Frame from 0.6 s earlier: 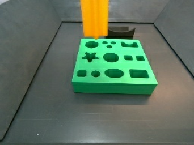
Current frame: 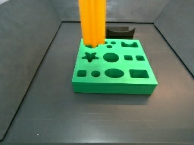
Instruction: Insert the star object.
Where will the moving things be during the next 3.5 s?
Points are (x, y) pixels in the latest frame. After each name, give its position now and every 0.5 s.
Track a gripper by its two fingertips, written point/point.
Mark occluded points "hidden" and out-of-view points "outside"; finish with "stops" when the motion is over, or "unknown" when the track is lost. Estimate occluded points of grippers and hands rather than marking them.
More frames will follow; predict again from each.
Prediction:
orange star peg: (93, 22) (92, 25) (90, 29) (89, 32) (89, 34) (87, 36) (85, 40) (83, 42)
green shape-sorting board: (114, 68) (114, 68) (114, 68) (114, 67) (113, 67) (111, 67) (108, 68) (106, 68)
robot gripper: outside outside outside (81, 10)/(97, 10) (81, 13)/(96, 13) (79, 18)/(95, 18) (78, 23)/(92, 24) (76, 28)/(91, 28)

